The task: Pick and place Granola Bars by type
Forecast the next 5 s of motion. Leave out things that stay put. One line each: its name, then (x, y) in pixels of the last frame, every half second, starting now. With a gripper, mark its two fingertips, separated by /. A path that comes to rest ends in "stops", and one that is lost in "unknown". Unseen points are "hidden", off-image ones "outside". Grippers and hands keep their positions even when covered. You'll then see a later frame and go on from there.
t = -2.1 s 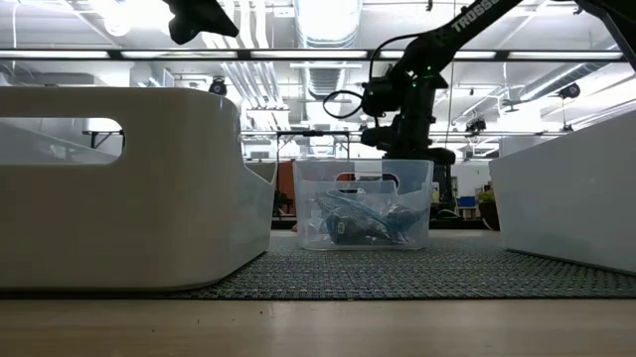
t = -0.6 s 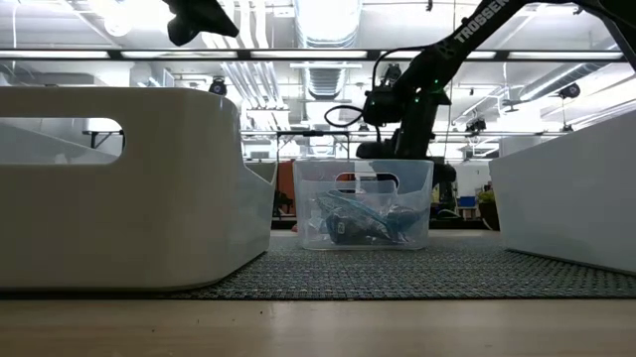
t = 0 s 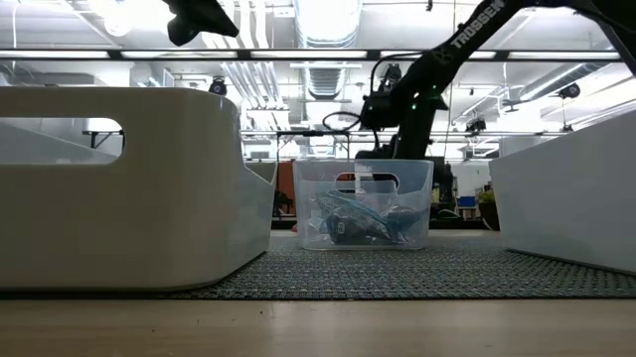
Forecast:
blue granola bar: hidden hidden hidden hidden hidden hidden (440, 102) (474, 41) hidden hidden hidden
robot's right gripper: (383, 211)/(406, 216) (389, 233)/(413, 236) (393, 233)/(411, 234) (400, 234)/(410, 234) (401, 214)/(407, 215) (405, 155)/(410, 157) (424, 110)/(428, 113) (449, 53)/(451, 60) outside outside outside

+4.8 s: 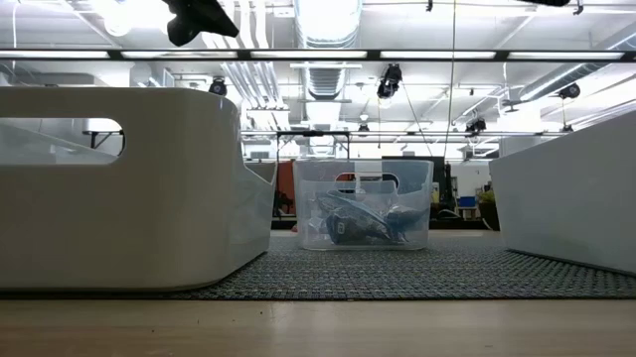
blue granola bar: hidden hidden (594, 72) (600, 97) (604, 117) hidden hidden hidden hidden hidden hidden
robot's left gripper: (237, 34)/(237, 34) (237, 34)/(237, 34) (237, 34)/(237, 34) (237, 34)/(237, 34) (237, 34)/(237, 34) (237, 34)/(237, 34) (242, 21)/(242, 21) stops
robot's right gripper: outside (602, 7)/(588, 22) (611, 96)/(598, 105) (618, 130)/(604, 137) (629, 123)/(603, 138) (580, 105)/(572, 110) (525, 70)/(525, 70) (436, 16)/(436, 16) (418, 28)/(418, 28) (401, 59)/(401, 59) (372, 74)/(372, 75)

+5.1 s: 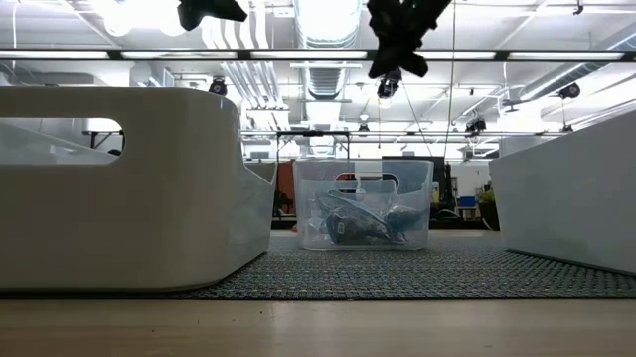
robot's left gripper: (246, 18)/(246, 18) (248, 16)/(248, 16) (241, 31)/(245, 24) (258, 74)/(270, 63) (283, 99)/(299, 86) (288, 133)/(308, 121) (299, 151)/(321, 140) (300, 160)/(323, 150) (300, 177)/(323, 168) (291, 196)/(317, 190) (291, 203)/(317, 199)
robot's right gripper: (371, 77)/(371, 77) (383, 94)/(383, 94) (383, 87)/(383, 87) (386, 78)/(386, 78) (387, 78)/(387, 78) (392, 82)/(392, 82) (407, 86)/(407, 86) (440, 33)/(440, 33) (475, 5)/(475, 5) stops

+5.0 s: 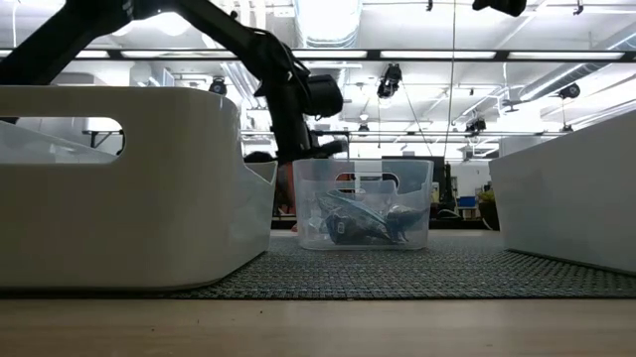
red and white granola bar: (309, 229) (309, 229) (309, 229) (309, 229) (305, 228) (300, 215) (301, 184) (301, 153) (288, 104) (283, 44) (271, 1)
robot's left gripper: (291, 204)/(317, 200) (291, 211)/(317, 208) (294, 210)/(319, 207) (292, 225)/(318, 223) (290, 230)/(314, 229) (301, 228)/(310, 227) (305, 224)/(309, 223) (304, 168)/(308, 167) (291, 110)/(295, 108) (291, 58)/(296, 53) outside

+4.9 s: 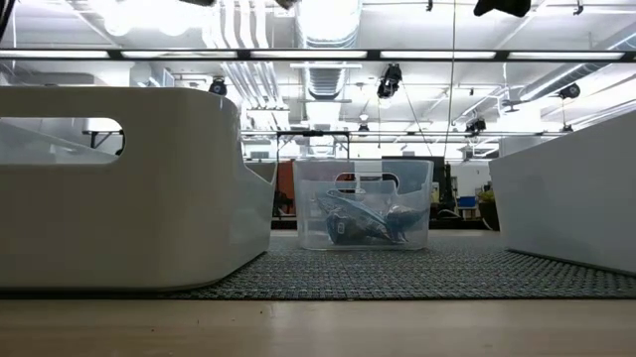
red and white granola bar: (279, 1) (204, 22) (127, 54) hidden hidden hidden hidden hidden hidden hidden hidden
robot's left gripper: outside (199, 28)/(207, 23) (173, 130)/(184, 127) (171, 149)/(183, 146) (170, 154)/(204, 145) (172, 153)/(206, 143) (195, 144)/(200, 143) (212, 113)/(212, 113) outside outside outside

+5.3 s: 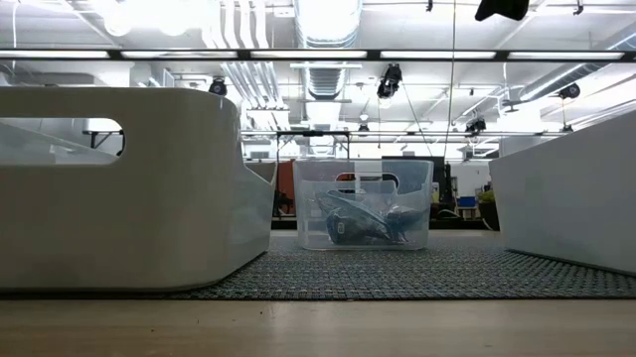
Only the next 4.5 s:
robot's left gripper: outside outside (281, 35)/(281, 35) (276, 32)/(276, 32) (275, 32)/(275, 32) (274, 33)/(274, 33) (274, 33)/(274, 33) (274, 33)/(274, 33) (271, 37)/(271, 37) (270, 38)/(270, 38)
robot's right gripper: (477, 20)/(477, 20) (476, 20)/(476, 20) (460, 16)/(460, 16) (423, 45)/(423, 45) (404, 69)/(405, 70) (394, 76)/(402, 86) (392, 79)/(400, 89) (387, 94)/(394, 102) (376, 140)/(380, 145) (375, 175)/(379, 179)

